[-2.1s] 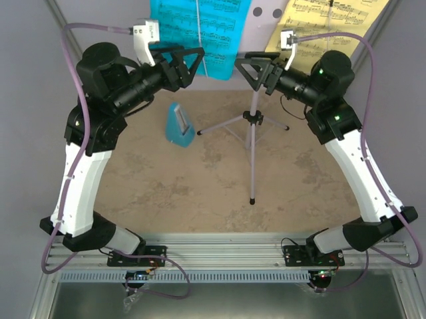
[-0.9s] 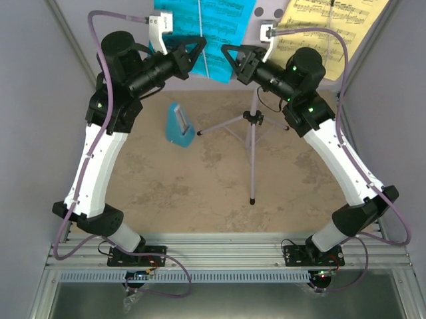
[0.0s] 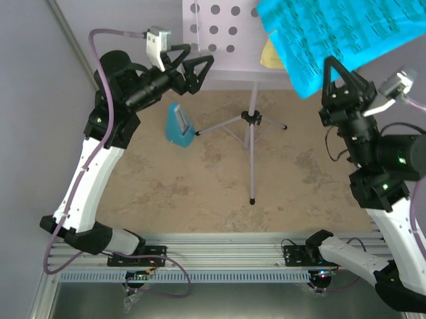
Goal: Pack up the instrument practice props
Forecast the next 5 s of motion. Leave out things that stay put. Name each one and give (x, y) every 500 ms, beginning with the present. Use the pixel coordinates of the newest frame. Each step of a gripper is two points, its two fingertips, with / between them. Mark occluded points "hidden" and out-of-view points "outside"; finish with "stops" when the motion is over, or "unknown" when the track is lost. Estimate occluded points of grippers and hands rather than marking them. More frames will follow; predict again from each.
blue sheet music page: (338, 36) (289, 91) (238, 137) (221, 156) (203, 187) (196, 194) (196, 185) stops
robot's left gripper: (189, 48)/(212, 58) (194, 120)/(203, 139) (208, 156)/(211, 163) (208, 155)/(208, 156) (191, 186)/(191, 186) (174, 194)/(185, 183) (141, 173)/(156, 157) (140, 136)/(163, 131) (162, 128)/(182, 138) (177, 136)/(192, 151) (181, 135)/(194, 152)
robot's right gripper: (328, 57)/(328, 56) (278, 137)/(278, 136) (247, 177)/(247, 176) (246, 180)/(246, 180) (253, 174)/(269, 158) (259, 168)/(279, 155) (286, 143)/(308, 146) (353, 82)/(369, 91) (366, 43)/(387, 33) (358, 28)/(367, 25) (354, 29)/(357, 27)

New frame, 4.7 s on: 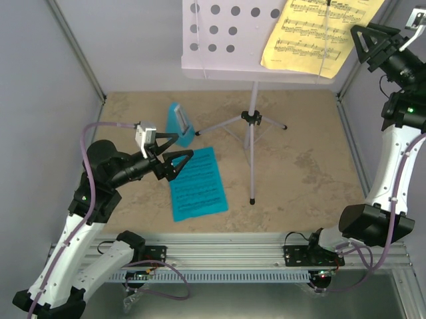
yellow sheet music page: (321, 34) (322, 34) (323, 35) (323, 35) (323, 35) (324, 35) (327, 35) (331, 35) (337, 33) (333, 32) (328, 32)
robot's left gripper: (178, 136)/(193, 152) (186, 135)/(198, 151) (210, 134)/(220, 150) (287, 90)/(299, 100) (310, 55)/(324, 59) (318, 55)/(330, 58) (324, 54)/(327, 56) (326, 61)/(332, 65) (314, 62)/(328, 75) (277, 93)/(290, 113) (243, 166)/(260, 172)
robot's right gripper: (354, 28)/(362, 25) (351, 31)/(356, 28) (353, 30)/(353, 30) (349, 37)/(349, 36) (349, 37)/(349, 37) (349, 38)/(349, 37) (348, 40)/(349, 39) (352, 39)/(352, 38) (364, 30)/(364, 30) (351, 48)/(382, 43) (330, 92)/(352, 94)

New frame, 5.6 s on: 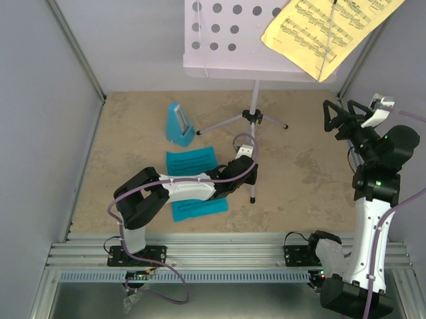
blue sheet music page: (196, 184) (193, 183) (188, 181) stops
yellow sheet music page: (328, 32) (334, 39) (331, 41) (331, 41) (331, 41) (331, 41) (332, 41) (336, 42) (357, 45) (395, 57) (347, 85)
white perforated tripod music stand: (260, 74) (256, 78) (254, 80) stops
robot's left gripper: (247, 164)/(257, 166) (232, 170)/(235, 171) (216, 168)/(234, 178) (211, 135)/(234, 151) (258, 80)/(278, 95) (285, 69)/(304, 79) (298, 71)/(308, 76) (308, 71)/(308, 71) (309, 71)/(309, 71) (303, 69)/(312, 75) (242, 99)/(260, 125)
robot's right gripper: (326, 102)/(350, 102) (325, 107)/(348, 107) (344, 99)/(372, 105) (369, 85)/(408, 80) (351, 62)/(372, 54) (358, 55)/(370, 45) (357, 45)/(363, 40) (362, 41)/(362, 41) (390, 42)/(390, 42) outside (375, 107)/(376, 107)

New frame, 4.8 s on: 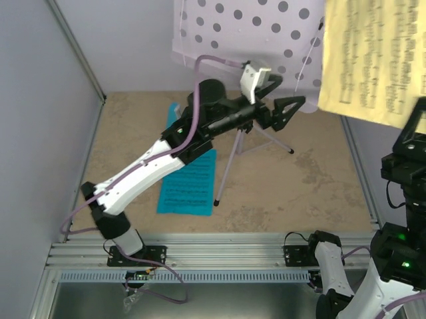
yellow sheet music page: (377, 61) (316, 109) (287, 136) (279, 152) (271, 156) (246, 159) (194, 173) (178, 178) stops
robot's left gripper: (281, 79)/(304, 98) (206, 122)/(221, 150) (231, 127)/(249, 151) (233, 123)/(251, 145) (241, 153)/(243, 157) (231, 160)/(231, 160) (166, 172)/(166, 172) (160, 185)/(164, 182) (137, 178)/(153, 163) (190, 147)/(206, 143) (222, 151)/(234, 154)
robot's right gripper: outside (335, 131)/(336, 131) (304, 148)/(304, 148) (294, 163)/(294, 163) (292, 158)/(293, 158) (289, 157)/(298, 141) (293, 145)/(312, 139) (293, 147)/(313, 142) (289, 150)/(305, 148) (266, 155)/(275, 154) (244, 136)/(249, 133)

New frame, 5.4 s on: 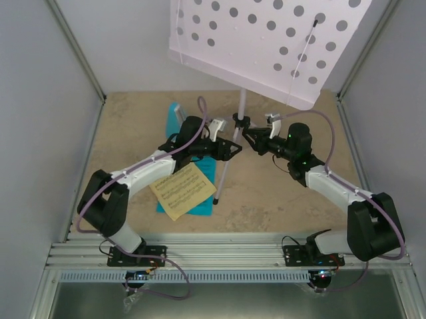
robot's left gripper: (229, 144)/(241, 149) (233, 156)/(236, 158) stops
robot's right gripper: (243, 133)/(247, 131) (245, 128)/(249, 126) (245, 127)/(247, 126) (246, 129)/(248, 127) (249, 131)/(257, 121) (259, 143)/(283, 136) (252, 135)/(262, 144) (244, 121)/(250, 134) (247, 122)/(250, 131) (245, 127)/(248, 137) (244, 125)/(246, 135)

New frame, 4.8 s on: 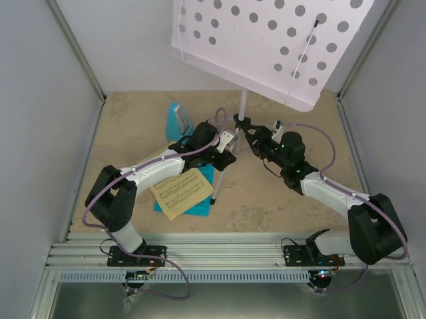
robot's right gripper: (244, 127)/(246, 135) (244, 124)/(246, 134) (243, 129)/(243, 130) (247, 126)/(247, 132) (247, 126)/(248, 128) (249, 129)/(251, 128) (247, 131)/(249, 128) (247, 138)/(267, 121) (259, 132)/(274, 130) (246, 131)/(248, 145) (247, 128)/(246, 137)

